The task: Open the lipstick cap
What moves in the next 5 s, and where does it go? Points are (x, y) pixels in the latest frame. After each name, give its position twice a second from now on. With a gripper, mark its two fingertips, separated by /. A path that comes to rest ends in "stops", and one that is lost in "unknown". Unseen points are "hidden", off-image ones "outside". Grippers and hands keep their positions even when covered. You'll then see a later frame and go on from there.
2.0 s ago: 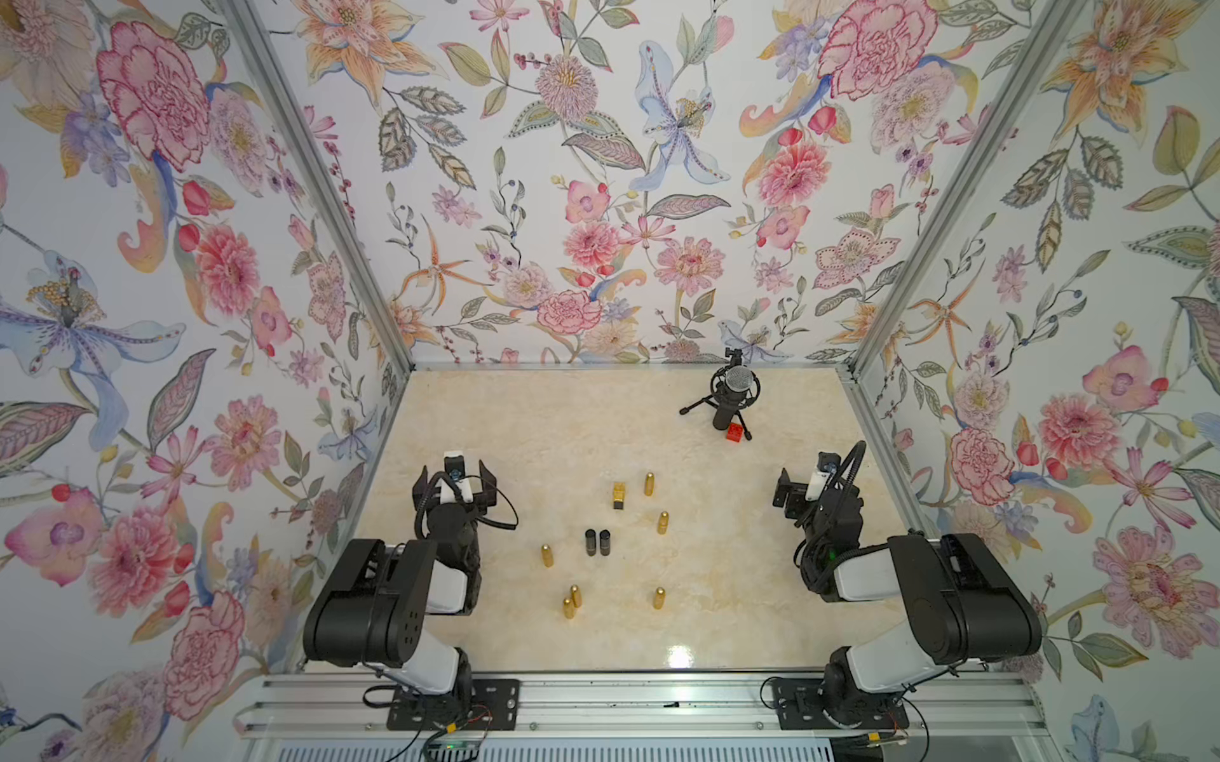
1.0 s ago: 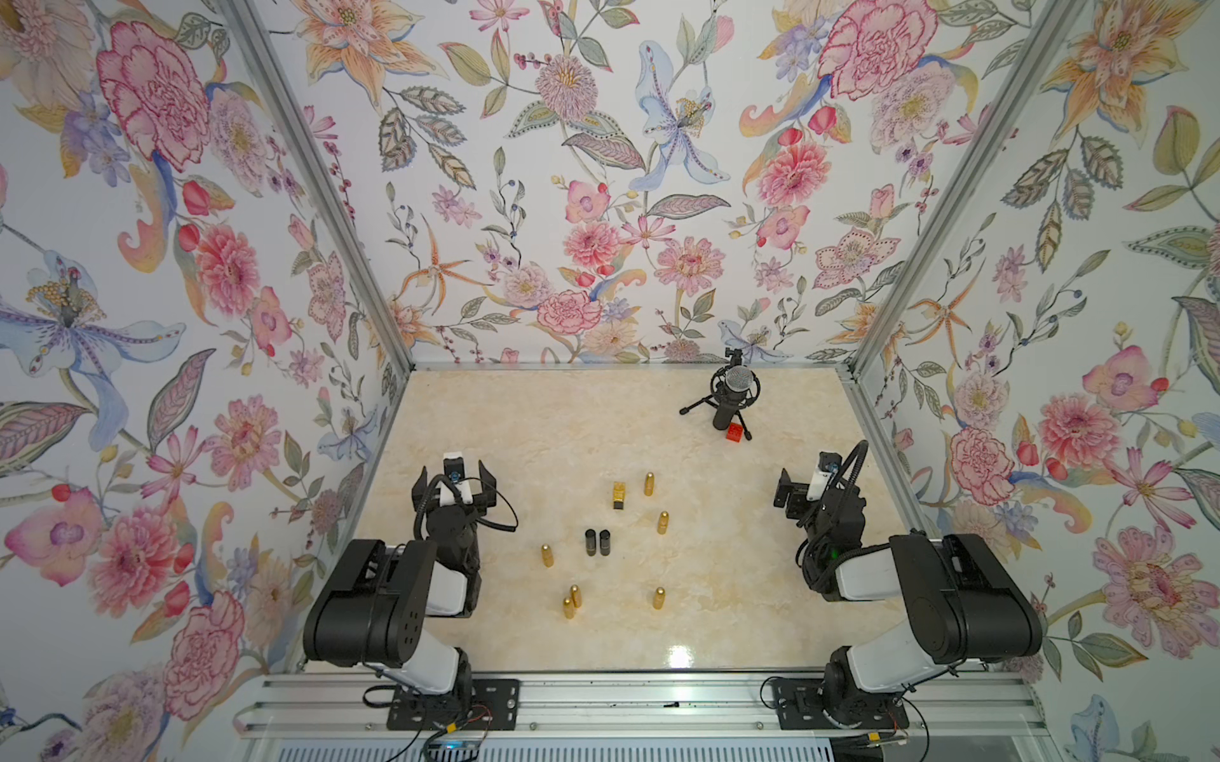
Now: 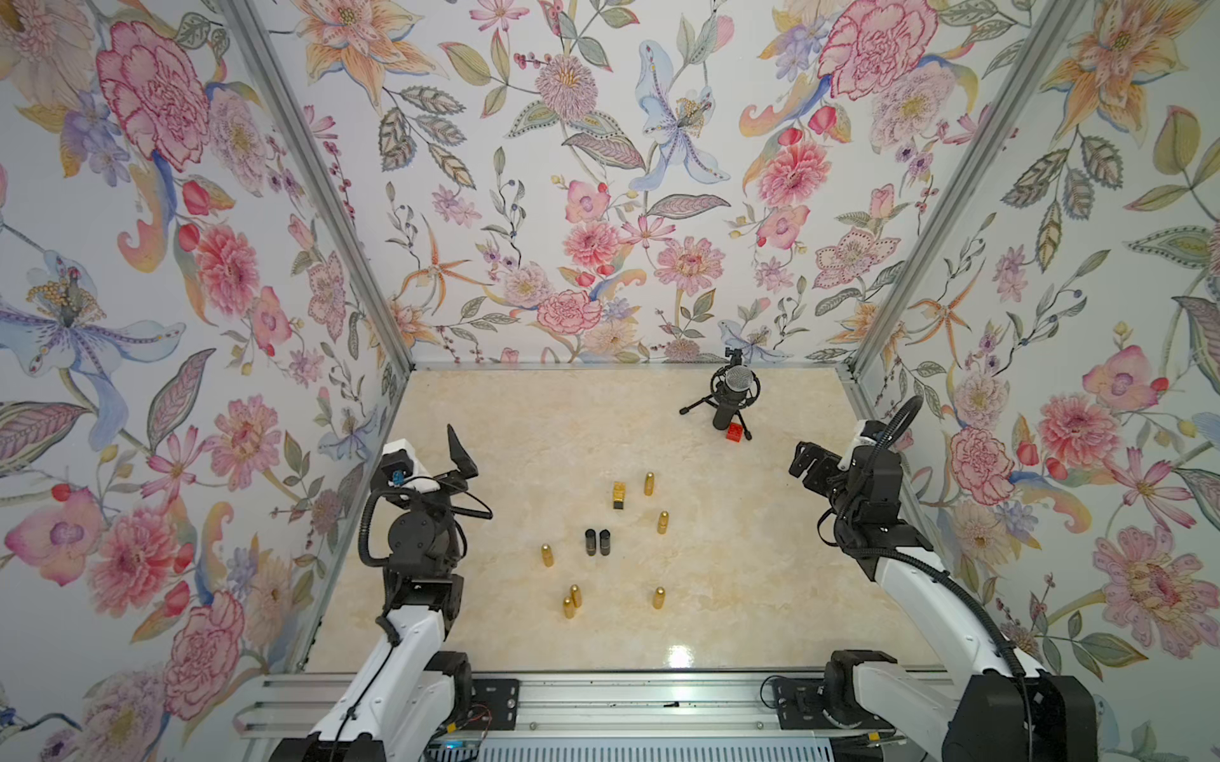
gold lipstick cap: (545, 552) (545, 552) hidden hidden hidden hidden hidden hidden hidden hidden (635, 459)
gold lipstick body: (547, 558) (547, 558) hidden hidden hidden hidden hidden hidden hidden hidden (639, 469)
robot's left gripper: (392, 445)/(451, 427) (447, 453)/(503, 445) (512, 516)/(562, 519) (532, 553)/(566, 555) (536, 551)/(561, 552) (540, 551)/(556, 551) (541, 550)/(552, 550) (556, 509)/(567, 509) (604, 440)/(616, 442) (625, 450)/(636, 454) (631, 454)/(642, 458)
robot's right gripper: (800, 445)/(843, 466) (692, 479)/(734, 476) (623, 556)/(659, 530) (620, 557)/(657, 531) (620, 553)/(658, 528) (623, 550)/(661, 526) (625, 548)/(663, 524) (632, 537)/(670, 514) (642, 504)/(669, 478) (629, 488)/(651, 462) (625, 475)/(638, 459)

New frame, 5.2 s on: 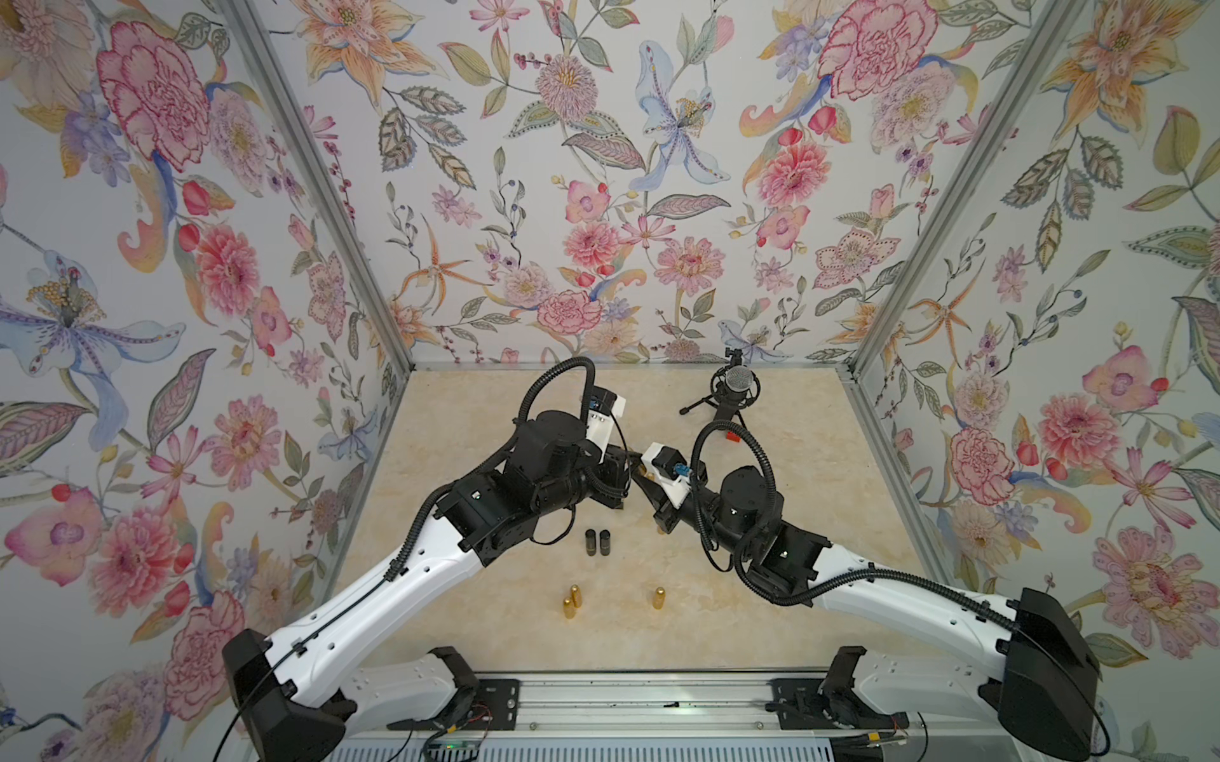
gold lipstick cap: (635, 459) (634, 456) (634, 453) (635, 455) (637, 457) (634, 454) (618, 432) hidden hidden hidden hidden
gold lipstick body: (639, 469) (639, 466) (639, 463) (641, 464) (642, 465) (641, 463) (637, 472) (655, 465) stops
robot's left gripper: (631, 455)/(642, 459) (627, 452)/(650, 463) (627, 447)/(646, 455) (632, 448)/(642, 453) (630, 446)/(640, 450) (626, 445)/(636, 449) (623, 441)/(634, 445) (591, 409)/(602, 412) (569, 471)/(578, 472) (558, 489)/(566, 490) (558, 487)/(566, 487)
robot's right gripper: (627, 471)/(635, 460) (629, 468)/(636, 459) (630, 467)/(637, 458) (631, 469)/(639, 460) (631, 468)/(638, 460) (629, 469)/(636, 460) (628, 470)/(635, 462) (644, 484)/(651, 476) (657, 479)/(664, 471) stops

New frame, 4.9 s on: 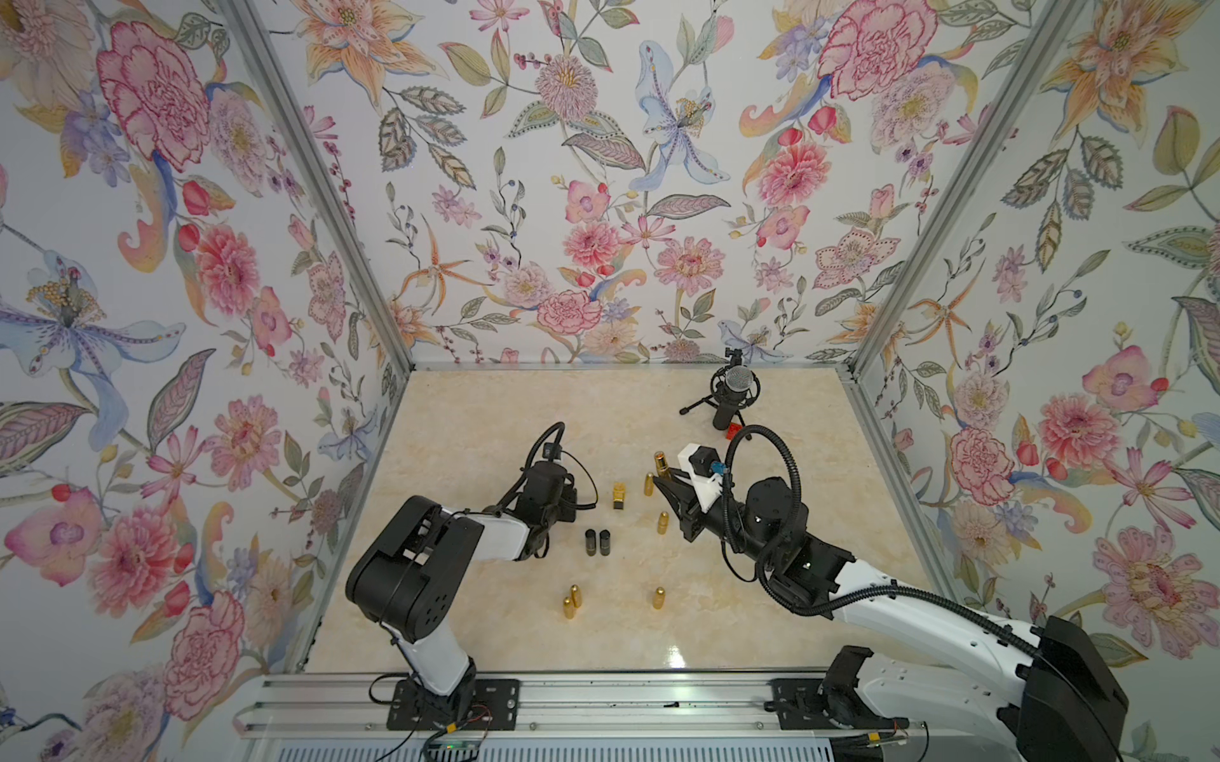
gold lipstick body: (661, 463) (661, 463) (655, 465) (640, 468) (633, 469) (633, 469) (633, 469) (621, 436) hidden hidden hidden
robot's left gripper: (557, 487)/(566, 488) (554, 489)/(569, 491) (548, 471)/(571, 474) (580, 443)/(604, 450) (621, 451)/(636, 459) (628, 456)/(636, 459) (631, 449)/(638, 452) (617, 416)/(625, 419) (591, 442)/(598, 445) (587, 444)/(594, 447) (588, 455)/(595, 458)
robot's right gripper: (654, 478)/(661, 471) (654, 478)/(661, 471) (652, 480)/(659, 473) (630, 490)/(637, 484) (619, 482)/(625, 475) (620, 482)/(626, 475) (618, 485)/(630, 472) (634, 477)/(663, 453) (642, 485)/(679, 460) stops

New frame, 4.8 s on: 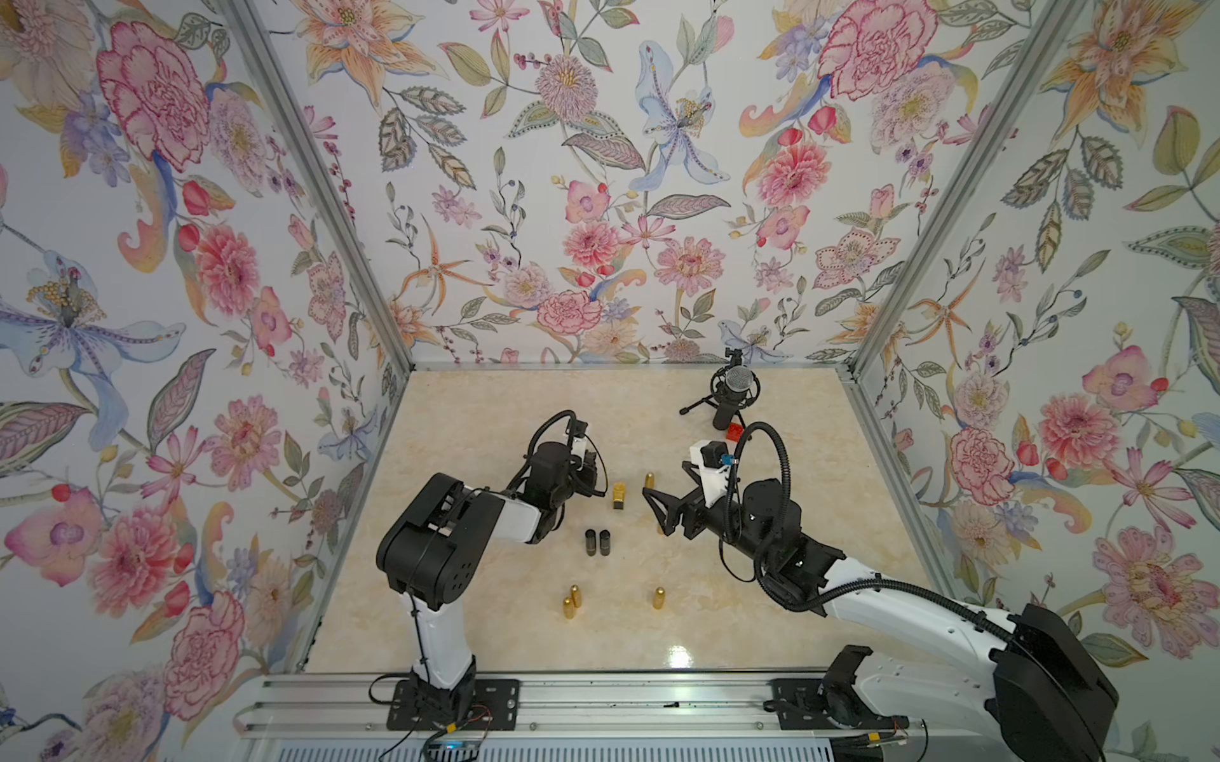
gold lipstick cap: hidden hidden hidden (663, 518) hidden hidden hidden hidden hidden (677, 497) (677, 497)
robot's left gripper: (588, 452)/(595, 454) (586, 455)/(597, 458) (581, 454)/(601, 461) (571, 426)/(599, 435) (558, 446)/(603, 465) (555, 459)/(600, 479) (555, 460)/(600, 479) (555, 463)/(600, 483) (602, 473)/(637, 508) (654, 490)/(672, 522) (669, 499)/(676, 511)
robot's right gripper: (644, 490)/(681, 466) (644, 491)/(681, 467) (646, 490)/(683, 466) (656, 479)/(697, 467) (648, 521)/(684, 518) (655, 517)/(672, 515) (658, 518)/(671, 516) (657, 518)/(666, 516) (676, 494)/(684, 494) stops

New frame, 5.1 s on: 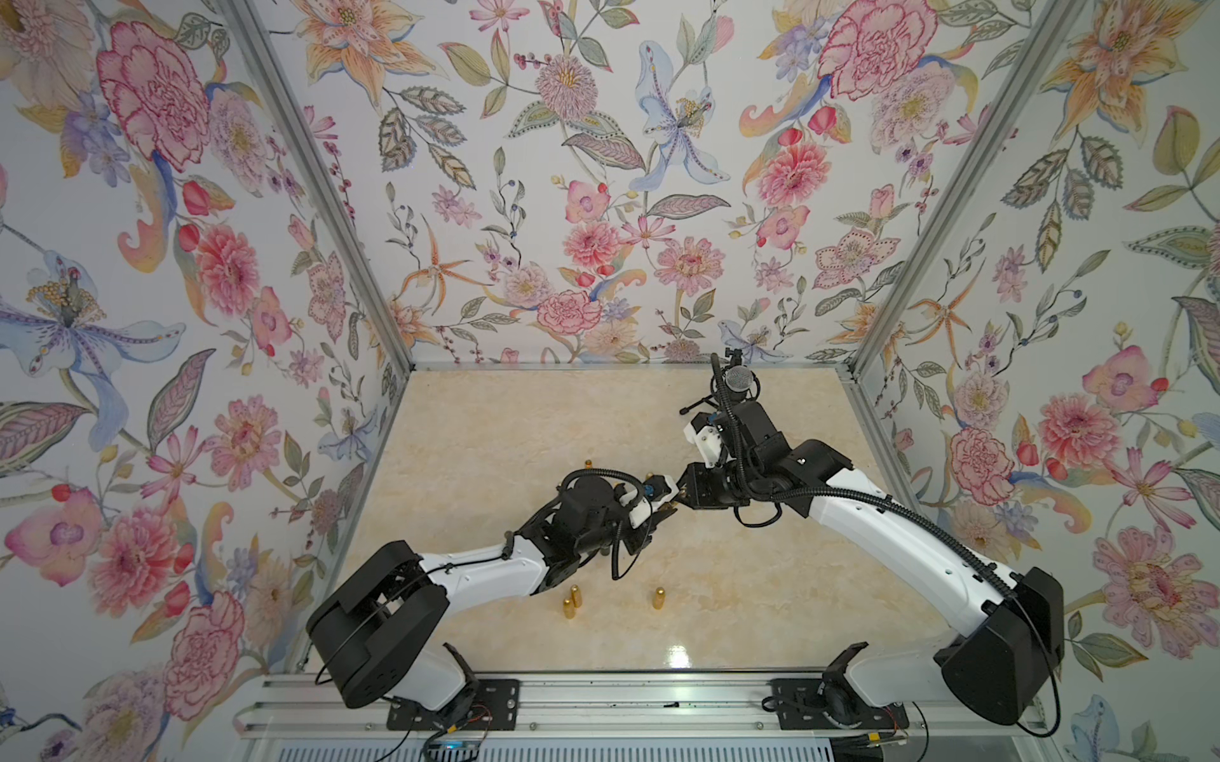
gold lipstick cap: (677, 497) (678, 495) (682, 490) hidden hidden hidden hidden (709, 518) stops
gold lipstick body: (669, 505) (669, 504) (669, 503) (665, 505) (660, 503) (657, 503) (656, 503) (663, 493) (669, 488) (669, 488) (680, 479)
robot's left gripper: (670, 500)/(676, 510) (671, 499)/(676, 509) (671, 494)/(677, 504) (659, 508)/(665, 518) (655, 506)/(661, 515) (652, 505)/(659, 514) (651, 506)/(658, 515) (658, 496)/(665, 506) (666, 490)/(673, 500) (666, 490)/(673, 499) (655, 479)/(681, 513)
robot's right gripper: (671, 496)/(679, 496) (671, 494)/(679, 494) (676, 488)/(683, 489) (707, 476)/(714, 477) (704, 516)/(713, 517) (704, 522)/(713, 522) (701, 522)/(715, 522) (706, 476)/(724, 479) (660, 482)/(675, 483) (662, 481)/(668, 481) (668, 475)/(674, 476)

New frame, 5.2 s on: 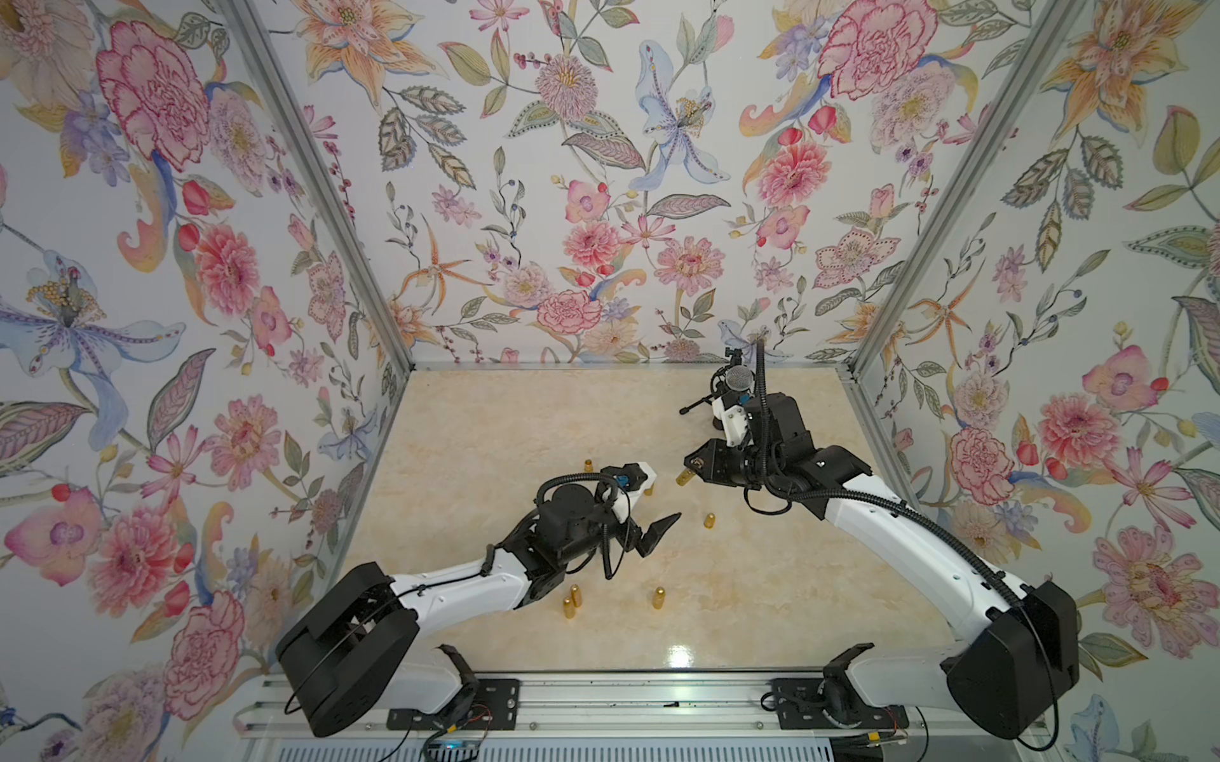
gold lipstick body: (686, 474) hidden hidden hidden hidden hidden (701, 497) stops
robot's left gripper: (645, 473)/(679, 514) (623, 470)/(663, 506) (617, 473)/(658, 507) (616, 472)/(657, 506) (615, 471)/(656, 504) (596, 461)/(640, 489) (570, 465)/(616, 486) (569, 466)/(616, 487) (568, 466)/(615, 487) (569, 467)/(615, 487) (593, 470)/(631, 501)
robot's right gripper: (684, 462)/(691, 464) (701, 479)/(709, 479) (698, 485)/(705, 484) (699, 487)/(708, 487) (694, 488)/(712, 487) (677, 463)/(701, 461) (641, 478)/(663, 473) (641, 481)/(655, 478) (642, 478)/(652, 476) (643, 479)/(651, 477) (664, 464)/(673, 464)

